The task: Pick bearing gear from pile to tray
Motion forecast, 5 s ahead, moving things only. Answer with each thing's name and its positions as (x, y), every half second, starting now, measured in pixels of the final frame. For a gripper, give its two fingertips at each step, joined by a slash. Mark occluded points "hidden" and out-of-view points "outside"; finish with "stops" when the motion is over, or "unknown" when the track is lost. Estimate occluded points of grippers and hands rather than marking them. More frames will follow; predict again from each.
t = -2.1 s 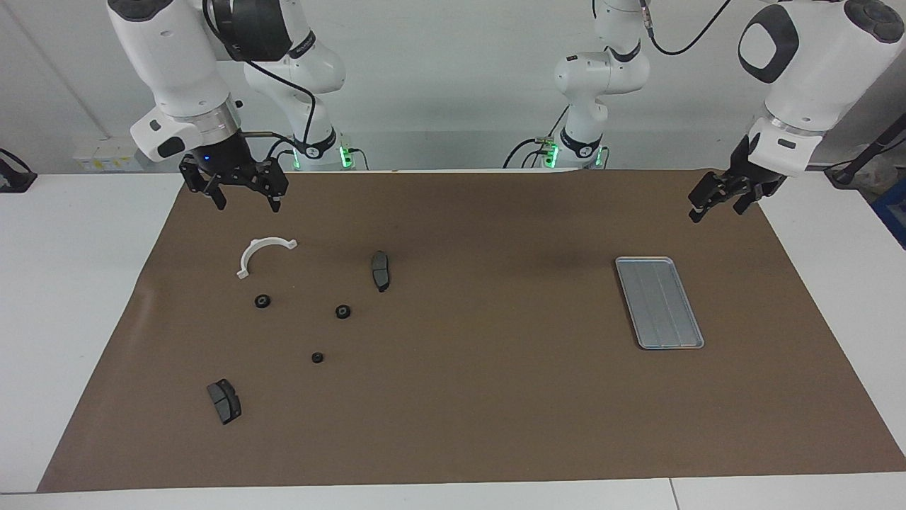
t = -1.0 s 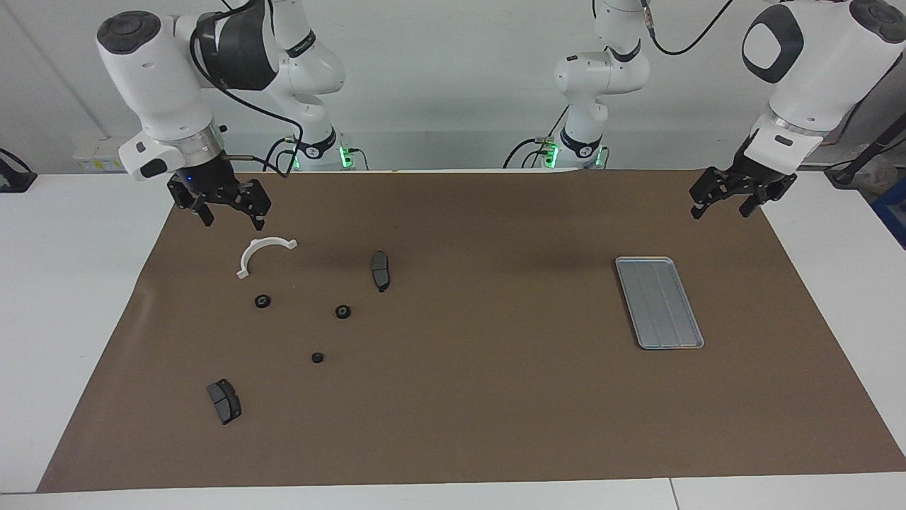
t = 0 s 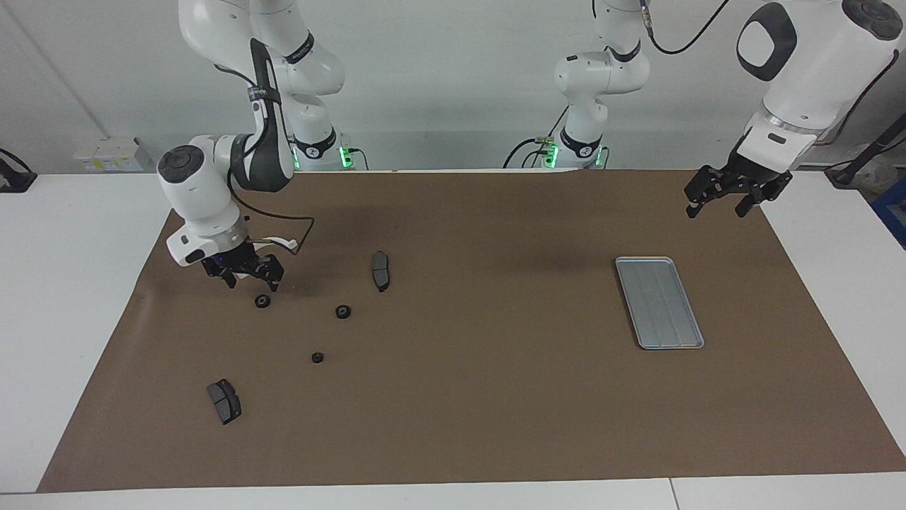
black bearing gear: (262, 300) (262, 300) (262, 300) (295, 299) (356, 295) (432, 290) (466, 292) (487, 298) stops
robot's left gripper: (695, 213)/(740, 212) (702, 217)/(748, 216) (704, 224)/(750, 222) (701, 229)/(746, 227) (698, 231)/(742, 228) (695, 231)/(739, 229) (692, 232)/(736, 230) (674, 239)/(717, 236) (622, 271)/(662, 263) (530, 294)/(569, 287) (487, 302)/(525, 294)
robot's right gripper: (235, 287)/(274, 290) (244, 296)/(281, 299) (255, 299)/(272, 300) (269, 299)/(283, 301) (348, 294)/(362, 297) (431, 287)/(445, 290) (478, 297)/(491, 300) (476, 291)/(501, 298) (443, 296)/(481, 308) (363, 297)/(402, 307) (318, 318)/(357, 324)

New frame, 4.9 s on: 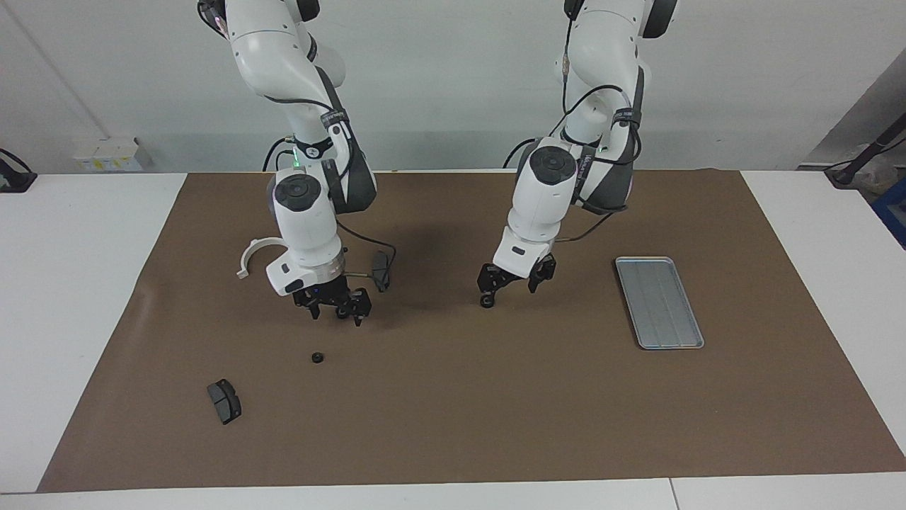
black bearing gear: (343, 312) (343, 312) (343, 312) (344, 312) (332, 316) (324, 322) (323, 324) (324, 324) (325, 323) (331, 322) (348, 318)
robot's left gripper: (493, 298)/(531, 290) (481, 309)/(517, 302) (473, 303)/(508, 299) (470, 300)/(501, 296) (469, 299)/(496, 296) (468, 300)/(492, 298) (471, 300)/(492, 299) (474, 300)/(491, 299) (477, 300)/(491, 299) (477, 300)/(491, 299) (485, 306)/(498, 305)
robot's right gripper: (320, 317)/(359, 323) (322, 315)/(360, 321) (328, 312)/(359, 317) (339, 312)/(353, 314) (324, 315)/(339, 318) (319, 320)/(333, 323) (318, 323)/(332, 326) (317, 324)/(332, 327) (319, 322)/(335, 325) (323, 320)/(338, 323) (338, 317)/(354, 319)

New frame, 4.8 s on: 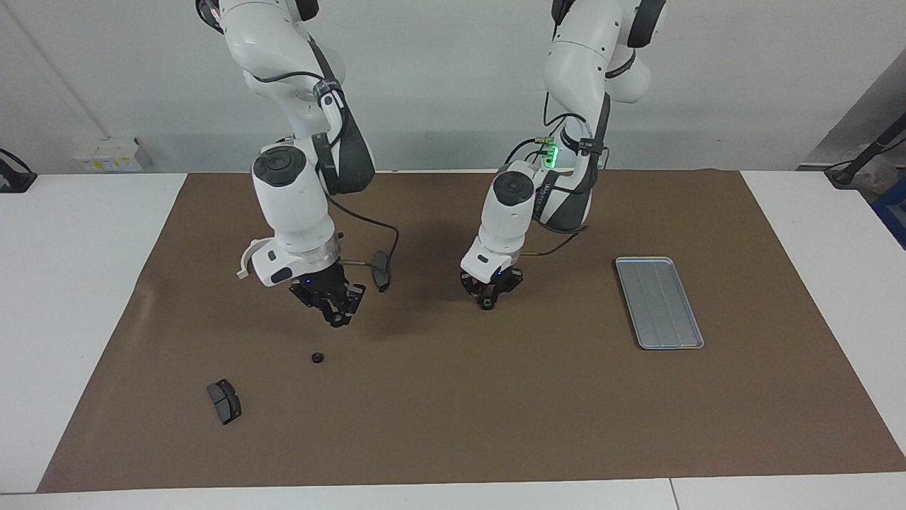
black bearing gear: (487, 303) (528, 307) (599, 295) (658, 287) (655, 297) stops
black bearing gear: (337, 320) (368, 314) (429, 301) (481, 290) stops
robot's left gripper: (478, 302)/(492, 301) (519, 306)/(533, 303) (620, 282)/(634, 281) (652, 283)/(666, 284) (649, 293)/(662, 294) (645, 293)/(667, 293) (581, 288)/(604, 286) (506, 285)/(528, 283) (489, 297)/(509, 294) (479, 293)/(500, 291) (475, 293)/(497, 291)
robot's right gripper: (331, 318)/(346, 321) (360, 313)/(376, 315) (436, 291)/(451, 292) (476, 292)/(490, 293) (478, 287)/(499, 288) (453, 289)/(494, 292) (361, 318)/(404, 326) (285, 341)/(330, 345) (292, 357)/(334, 361) (303, 357)/(336, 359) (309, 356)/(332, 358)

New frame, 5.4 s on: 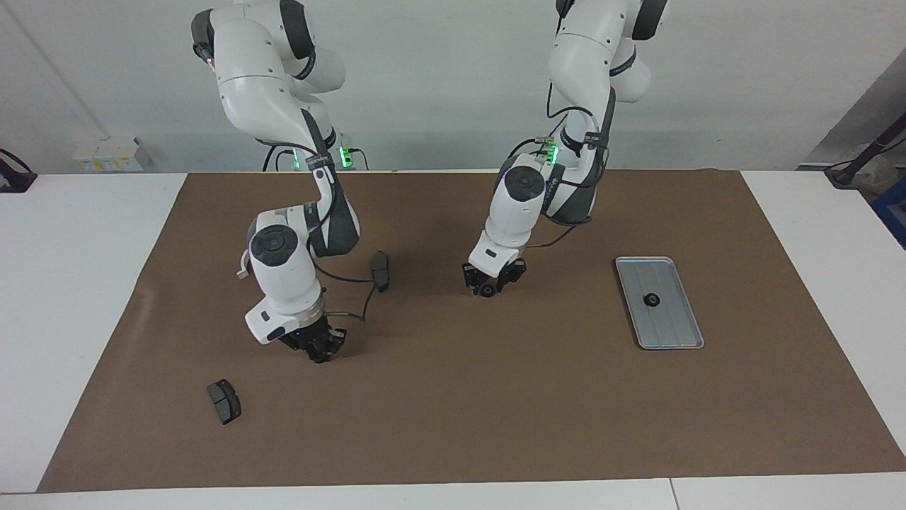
black bearing gear: (487, 290) (487, 290) (487, 291) (487, 292) (538, 290) (648, 280) stops
small black bearing gear: (319, 357) (312, 351) (314, 330) (341, 313) (382, 303) (466, 282) (480, 280) stops
robot's left gripper: (472, 292)/(494, 289) (476, 292)/(491, 290) (477, 292)/(490, 290) (487, 298)/(500, 296) (571, 290)/(585, 288) (646, 280)/(660, 279) (651, 273)/(664, 273) (645, 272)/(669, 273) (601, 278)/(627, 277) (512, 279)/(537, 276) (481, 289)/(503, 286)
robot's right gripper: (315, 358)/(325, 358) (305, 349)/(316, 350) (306, 328)/(317, 329) (361, 304)/(372, 306) (426, 288)/(436, 290) (466, 282)/(476, 283) (474, 281)/(487, 282) (435, 285)/(475, 292) (339, 276)/(383, 284) (230, 242)/(281, 247) (220, 213)/(271, 218)

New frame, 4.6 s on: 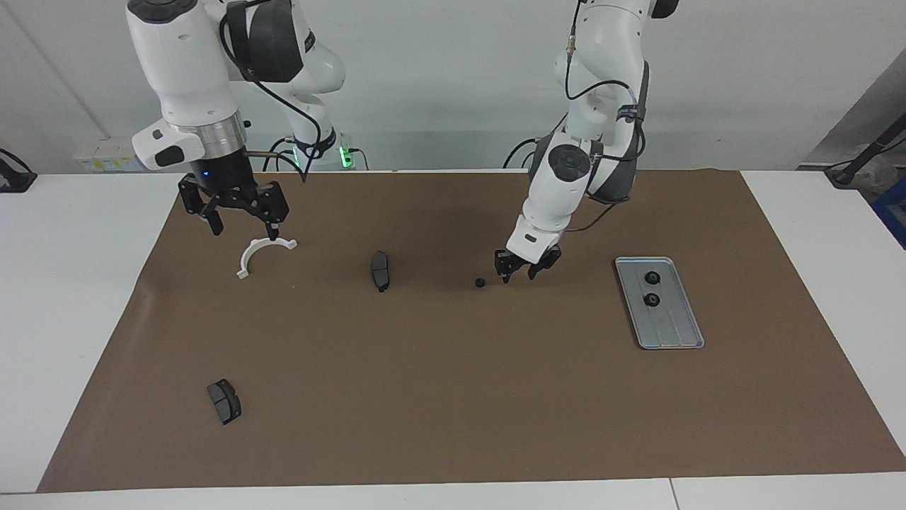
small black bearing gear: (480, 282) (480, 282) (480, 282) (480, 282) (480, 282) (480, 282) (480, 282) (480, 282) (491, 285) (547, 285) (606, 290)
robot's left gripper: (503, 282)/(527, 279) (477, 288)/(498, 285) (471, 286)/(492, 284) (466, 284)/(487, 282) (467, 284)/(485, 283) (469, 285)/(483, 283) (471, 285)/(483, 284) (473, 286)/(483, 285) (478, 288)/(488, 286) (536, 291)/(545, 289) (641, 280)/(650, 279)
robot's right gripper: (221, 230)/(272, 236) (220, 211)/(271, 217) (216, 202)/(266, 208) stops

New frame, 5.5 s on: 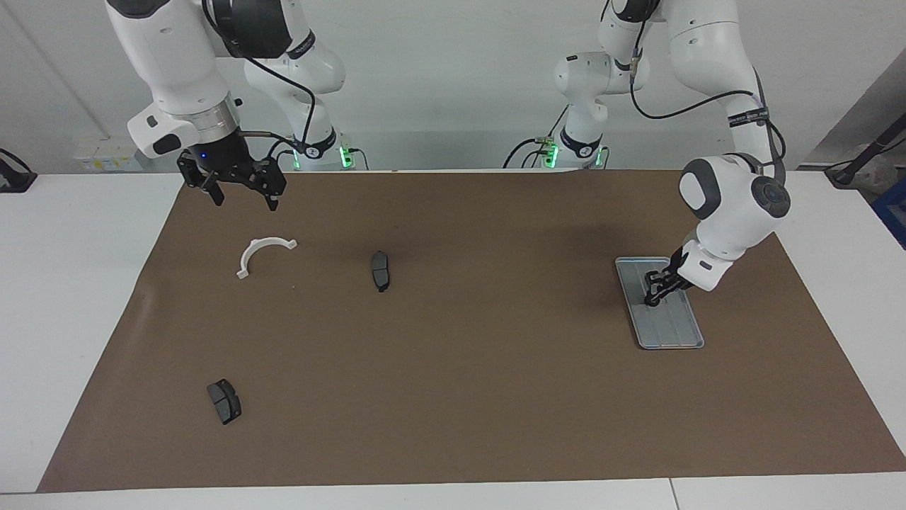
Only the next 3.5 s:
robot's left gripper: (652, 297)/(661, 296) (652, 311)/(661, 310) (647, 316)/(663, 314) (669, 296)/(704, 293) (699, 224)/(744, 222) (692, 187)/(737, 185) (690, 194)/(734, 192) (689, 196)/(734, 195)

